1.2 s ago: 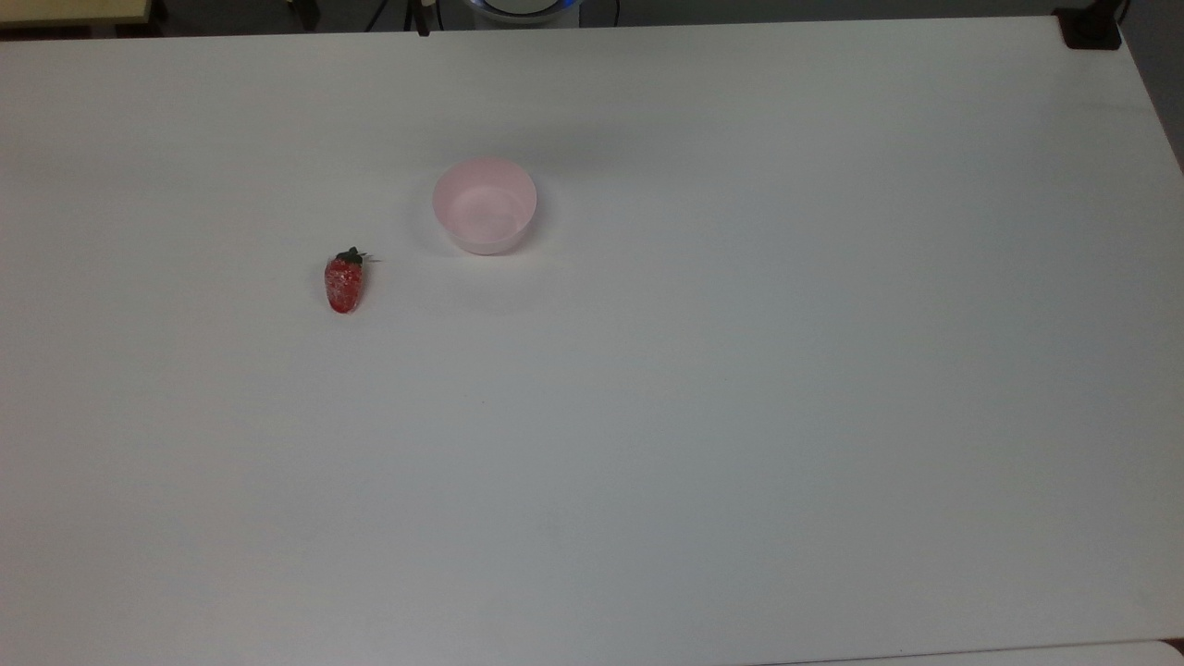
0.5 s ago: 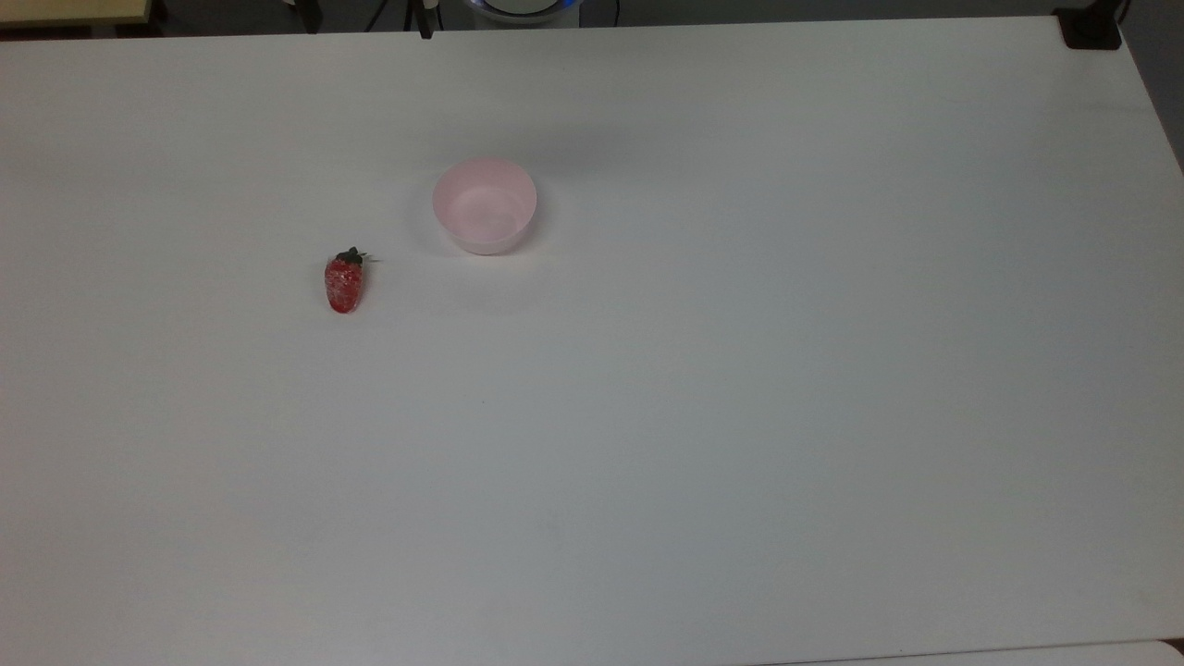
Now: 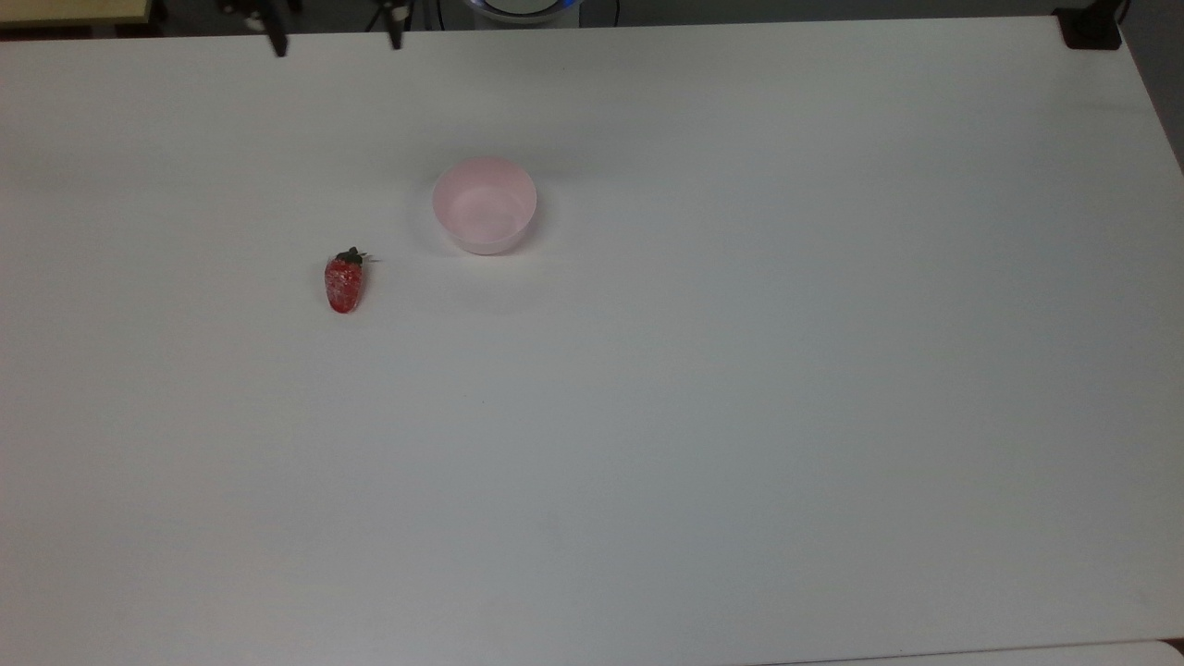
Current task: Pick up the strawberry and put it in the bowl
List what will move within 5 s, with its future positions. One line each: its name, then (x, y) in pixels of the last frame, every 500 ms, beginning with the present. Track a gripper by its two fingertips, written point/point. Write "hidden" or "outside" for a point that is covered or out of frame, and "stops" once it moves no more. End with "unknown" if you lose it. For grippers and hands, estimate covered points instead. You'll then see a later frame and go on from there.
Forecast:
red strawberry: (344, 281) (344, 281) (344, 281) (344, 281) (345, 282) (385, 244) (439, 196) (469, 193) (476, 213) stops
black two-finger gripper: (281, 55)/(398, 48) (222, 123)/(321, 127) (238, 212)/(322, 235) (271, 250)/(350, 277) (309, 278)/(374, 301) (365, 249)/(412, 263) (421, 203)/(459, 210) (445, 189)/(499, 194) (423, 152)/(508, 165) (388, 85)/(490, 111) outside

